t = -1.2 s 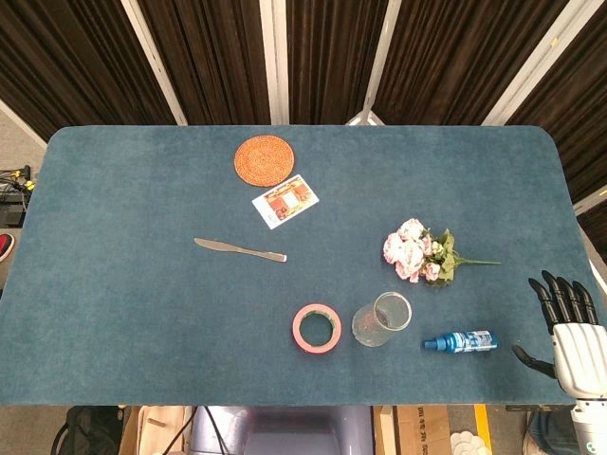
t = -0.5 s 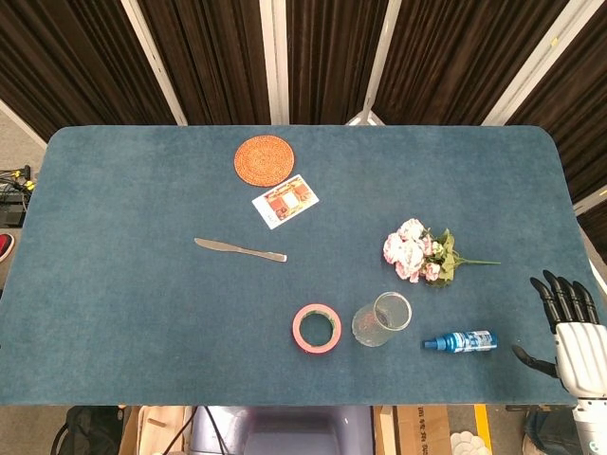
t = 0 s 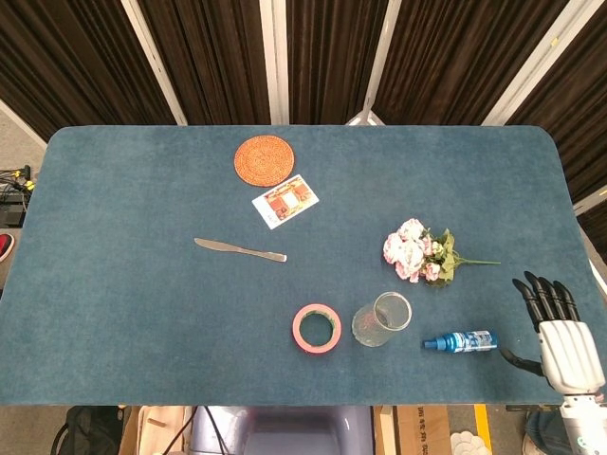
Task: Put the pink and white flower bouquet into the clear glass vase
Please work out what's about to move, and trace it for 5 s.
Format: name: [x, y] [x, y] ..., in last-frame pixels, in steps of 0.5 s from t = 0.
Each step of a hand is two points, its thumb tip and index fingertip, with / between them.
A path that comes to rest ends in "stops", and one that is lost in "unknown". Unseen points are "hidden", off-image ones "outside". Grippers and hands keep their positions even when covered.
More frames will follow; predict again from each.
pink and white flower bouquet: [425, 253] [425, 253] [425, 253] [425, 253] [424, 255] [421, 251] [438, 215] [460, 172] [445, 219] [428, 245] [438, 245]
right robot hand: [501, 349]/[513, 280] [477, 315]/[483, 247] [449, 293]/[448, 231] [427, 281]/[425, 226] [421, 275]/[420, 232] [416, 264]/[417, 230] [437, 232]/[441, 208] [465, 196]/[471, 182] [452, 250]/[460, 229] [437, 271]/[446, 246] [443, 264]/[451, 243]

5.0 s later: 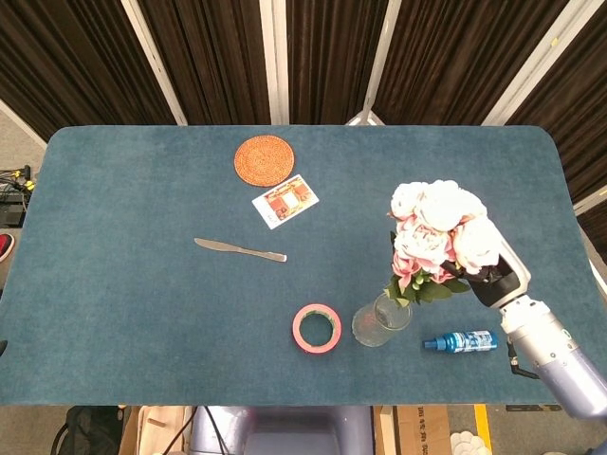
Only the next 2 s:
pink and white flower bouquet: [438, 245] [431, 259] [409, 276] [399, 287] [399, 289]
right robot hand: [443, 264]/[451, 243] [437, 276]/[443, 253] [419, 297]/[425, 268] [415, 323]/[424, 266] [480, 330]/[476, 252]

